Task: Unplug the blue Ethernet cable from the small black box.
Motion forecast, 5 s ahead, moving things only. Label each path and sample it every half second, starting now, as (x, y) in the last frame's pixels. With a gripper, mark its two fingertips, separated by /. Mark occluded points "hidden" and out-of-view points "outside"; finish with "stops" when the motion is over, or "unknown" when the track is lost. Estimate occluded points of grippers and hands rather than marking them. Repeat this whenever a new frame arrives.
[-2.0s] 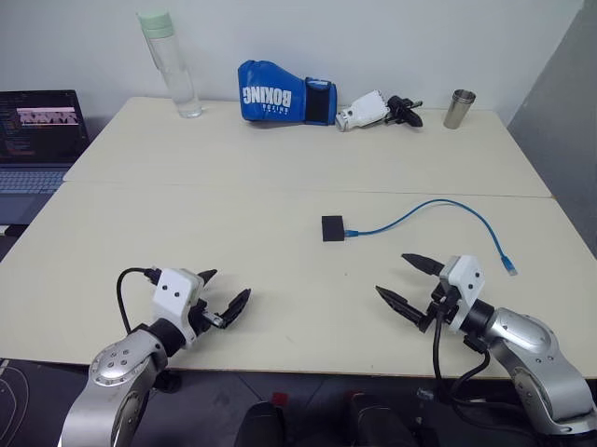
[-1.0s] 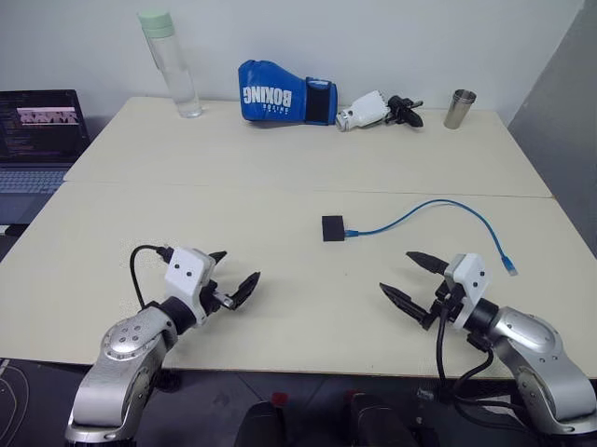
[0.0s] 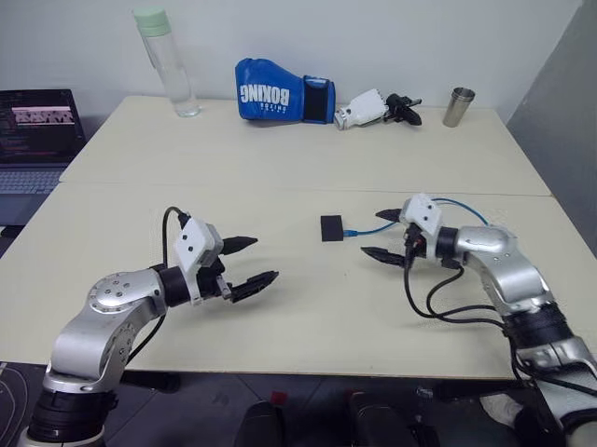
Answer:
small black box: (333, 228) (333, 228) (332, 224) (329, 213) (314, 216) (300, 220) (286, 224) (277, 227) (276, 229) (278, 228) (281, 231)
blue Ethernet cable: (437, 201) (437, 201) (437, 199) (438, 193) (427, 195) (417, 201) (407, 207) (402, 210) (402, 211) (403, 210) (405, 219)
left gripper: (258, 239)/(279, 272) (254, 249)/(275, 281) (252, 245)/(274, 276) (247, 236)/(271, 264) (245, 231)/(269, 254) (255, 228)/(273, 250) (266, 224)/(277, 245) (275, 223)/(284, 239) (281, 228)/(287, 239) (283, 229)/(288, 238) (286, 232)/(291, 242)
right gripper: (375, 214)/(360, 248) (356, 220)/(346, 247) (350, 223)/(344, 242) (349, 216)/(347, 226) (338, 217)/(339, 223) (325, 221)/(326, 228) (312, 225)/(314, 232) (304, 226)/(306, 234) (302, 226)/(305, 236) (303, 223)/(306, 237) (306, 222)/(305, 241)

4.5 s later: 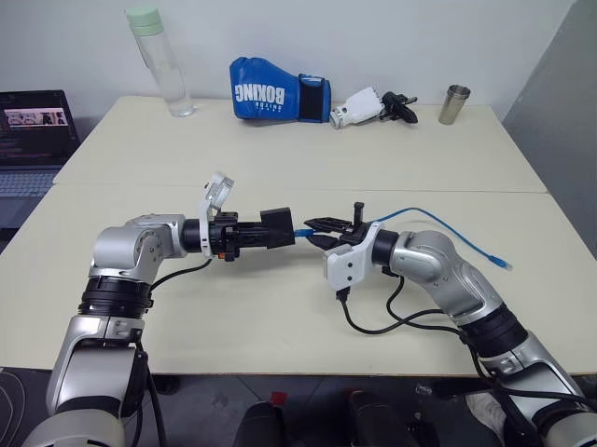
small black box: (278, 228) (281, 231) (285, 234) (287, 237) (285, 237) (284, 239) (284, 244) (285, 249) stops
blue Ethernet cable: (403, 210) (405, 219) (407, 228) (409, 235) (407, 235) stops
left gripper: (283, 229)/(288, 238) (286, 232)/(291, 242) (289, 235)/(294, 246) (292, 237)/(297, 249) (290, 239)/(294, 250) (289, 241)/(293, 253) (288, 247)/(292, 258) (289, 252)/(292, 264) stops
right gripper: (303, 223)/(306, 237) (306, 222)/(305, 241) (310, 222)/(304, 245) (313, 227)/(305, 252) (307, 234)/(300, 259) (301, 240)/(296, 261) (299, 245)/(297, 257) (300, 249)/(298, 264) (299, 250)/(296, 269) stops

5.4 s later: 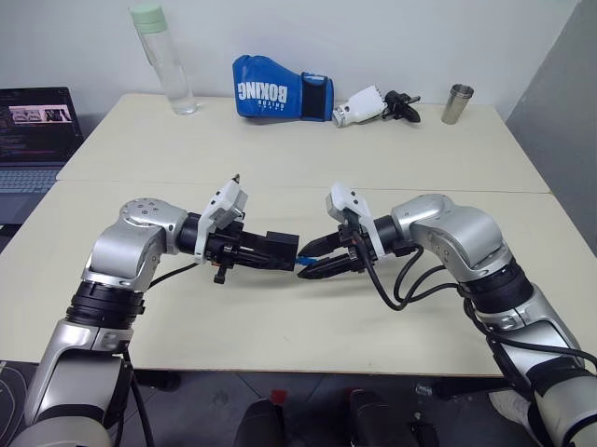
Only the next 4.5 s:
small black box: (281, 251) (281, 251) (281, 250) (279, 252) (277, 251) (278, 249) (266, 221) (243, 204) (235, 206) (239, 207)
blue Ethernet cable: (404, 238) (403, 238) (403, 238) (413, 233) (440, 215) (455, 201) (452, 196) (443, 196) stops
left gripper: (285, 253)/(288, 264) (285, 253)/(288, 264) (285, 252)/(288, 264) (282, 254)/(285, 265) (281, 253)/(284, 264) (281, 251)/(284, 262) (268, 221)/(274, 229) (241, 202)/(251, 207) (228, 201)/(248, 209) (199, 203)/(226, 217)
right gripper: (298, 253)/(297, 275) (297, 255)/(296, 270) (297, 257)/(296, 264) (314, 258)/(312, 266) (350, 260)/(347, 270) (381, 249)/(374, 269) (361, 230)/(354, 262) (327, 224)/(322, 262) (324, 225)/(320, 263) (378, 224)/(365, 256)

